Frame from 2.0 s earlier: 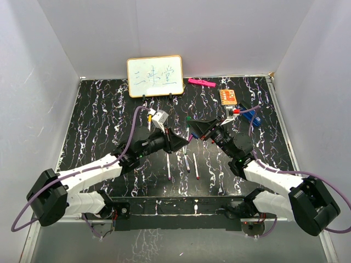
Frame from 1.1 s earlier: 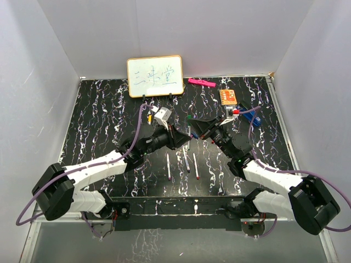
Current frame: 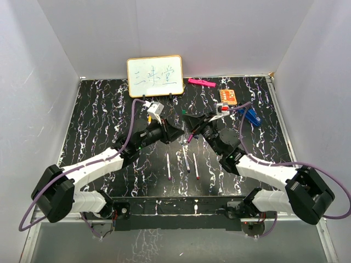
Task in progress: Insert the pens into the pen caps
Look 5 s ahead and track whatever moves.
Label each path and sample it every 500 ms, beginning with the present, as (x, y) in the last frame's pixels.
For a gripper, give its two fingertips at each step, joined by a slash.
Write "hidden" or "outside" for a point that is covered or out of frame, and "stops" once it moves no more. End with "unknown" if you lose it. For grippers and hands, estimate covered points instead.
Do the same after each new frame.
white pen with green tip: (183, 130) (170, 133) (158, 124) (157, 127) (158, 129) (160, 129) hidden (160, 129) stops
green pen cap: (184, 115) (170, 118) (157, 110) (157, 115) (159, 118) (161, 117) hidden (161, 117) stops
white pen with purple tip: (168, 167) (168, 167) (168, 167) (168, 167) (168, 167) (168, 167) (168, 167) (168, 167) (168, 167) (164, 163) (162, 159)
robot's left gripper: (182, 129)/(183, 129) (169, 133)/(170, 133) (157, 124)/(158, 124) (156, 129)/(158, 129) (154, 129)/(158, 128) (154, 126)/(159, 125) (165, 146)/(171, 147) (164, 161)/(172, 162) (164, 169)/(173, 171) (163, 168)/(166, 169) (160, 162)/(161, 162)
robot's right gripper: (182, 115)/(184, 115) (180, 112)/(195, 110) (186, 118)/(206, 121) (191, 122)/(210, 125) (190, 123)/(210, 126) (189, 124)/(209, 127) (192, 126)/(212, 129) (191, 128)/(211, 129) (191, 127)/(211, 129) (192, 128)/(212, 129) (192, 132)/(212, 134)

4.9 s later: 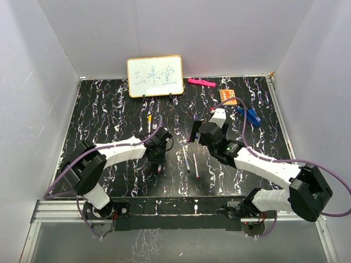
white pen with purple tip: (161, 159) (164, 158) (163, 158) (158, 160) (150, 162) (148, 163) (147, 164) (147, 164) (147, 164) (155, 156) (169, 147)
robot's left gripper: (160, 163)/(161, 163) (160, 160)/(164, 160) (161, 160)/(162, 160) (154, 163)/(155, 163) (148, 162)/(150, 162) (147, 163)/(148, 163) (147, 163)/(148, 163) (146, 164)/(148, 164) (146, 164)/(147, 164) (149, 160)/(150, 160) (171, 148)/(172, 149)
robot's right gripper: (192, 132)/(212, 134) (192, 132)/(211, 135) (192, 132)/(210, 135) (189, 133)/(198, 135) (188, 136)/(194, 138) (186, 137)/(192, 139) (188, 139)/(193, 140) (189, 137)/(193, 138) (190, 137)/(191, 137) (188, 132)/(189, 132) (189, 121)/(190, 121)

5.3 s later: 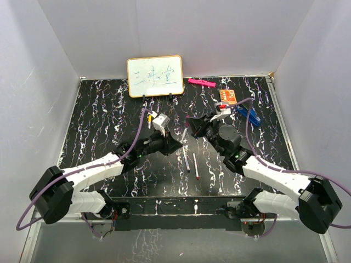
robot's left gripper: (181, 144)/(182, 144) (186, 143)/(186, 144) (184, 145)/(185, 146) (185, 144)/(185, 144) (184, 143)/(185, 143) (185, 143)/(185, 143) (184, 142)/(185, 143) (184, 142)/(185, 142) (183, 140)/(183, 140) (182, 137)/(183, 137) (181, 134)/(182, 135)
robot's right gripper: (188, 118)/(189, 118) (191, 116)/(192, 116) (192, 113)/(193, 113) (190, 114)/(191, 114) (189, 116)/(190, 116) (189, 115)/(190, 115) (188, 116)/(189, 115) (186, 117)/(187, 117) (184, 120)/(185, 120) (183, 121)/(184, 120) (181, 119)/(182, 119)

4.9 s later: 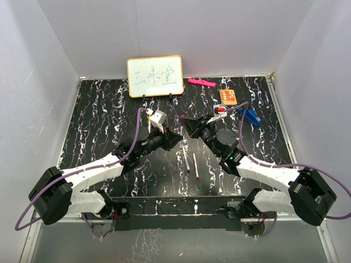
white pen with purple tip: (181, 135) (178, 134) (177, 132) (175, 124) (175, 123) (169, 126) (167, 128) stops
purple pen cap: (182, 120) (180, 119) (179, 118) (177, 111) (177, 110) hidden hidden hidden (168, 117) stops
robot's left gripper: (181, 134)/(182, 135) (179, 133)/(180, 133) (177, 131)/(178, 132) (174, 126)/(175, 126) (177, 120)/(178, 120) (167, 126)/(168, 126) (166, 128)/(167, 128) (165, 128)/(169, 127) (160, 120)/(166, 120) (155, 134)/(160, 134) (156, 139)/(161, 139)
robot's right gripper: (182, 119)/(183, 119) (181, 119)/(182, 119) (179, 117)/(180, 117) (182, 117)/(187, 117) (196, 115)/(204, 116) (197, 118)/(208, 119) (193, 120)/(207, 121) (192, 122)/(207, 123) (190, 138)/(199, 137) (186, 151)/(191, 150) (181, 154)/(187, 152)

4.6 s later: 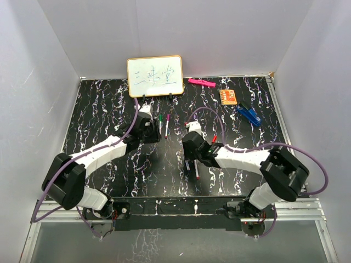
white pen with blue tip: (186, 159) (186, 159) (187, 158) (183, 154) (180, 134) (179, 130) (178, 131) (177, 132) (176, 133) (173, 136) (169, 141)
robot's left gripper: (155, 136)/(160, 136) (156, 139)/(162, 139) (157, 139)/(162, 139) (157, 141)/(162, 141) (170, 138)/(175, 140) (177, 138)/(181, 140) (179, 138)/(182, 140) (179, 138)/(182, 139) (180, 138)/(181, 138) (177, 139)/(178, 139) (171, 144)/(172, 144)
robot's right gripper: (185, 153)/(191, 151) (181, 154)/(187, 153) (185, 155)/(186, 154) (182, 150)/(183, 149) (179, 125)/(180, 125) (180, 125)/(181, 125) (177, 126)/(178, 125) (177, 127)/(178, 127) (176, 129)/(177, 128) (177, 129)/(182, 129) (194, 121)/(203, 121)

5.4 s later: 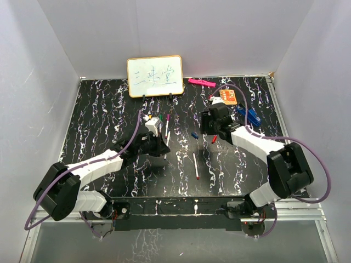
white pen with blue tip: (167, 145) (168, 146) (168, 146) (168, 147) (168, 147) (167, 147) (170, 147) (177, 147) (182, 145) (184, 142) (184, 140)
blue pen cap: (195, 135) (195, 135) hidden hidden hidden hidden hidden (190, 119) (189, 118) stops
robot's left gripper: (169, 149)/(170, 150) (169, 149)/(170, 149) (170, 150)/(171, 151) (170, 151)/(171, 151) (170, 151)/(171, 151) (169, 151)/(170, 151) (171, 150)/(172, 151) (181, 152)/(182, 153) (184, 149)/(185, 150) (186, 147)/(187, 147) (186, 145)/(187, 145)
robot's right gripper: (201, 129)/(208, 128) (198, 134)/(203, 133) (193, 134)/(200, 133) (193, 136)/(199, 134) (192, 135)/(196, 134) (192, 134)/(193, 134) (189, 130)/(191, 129) (190, 117)/(191, 117) (189, 116)/(190, 116) stops

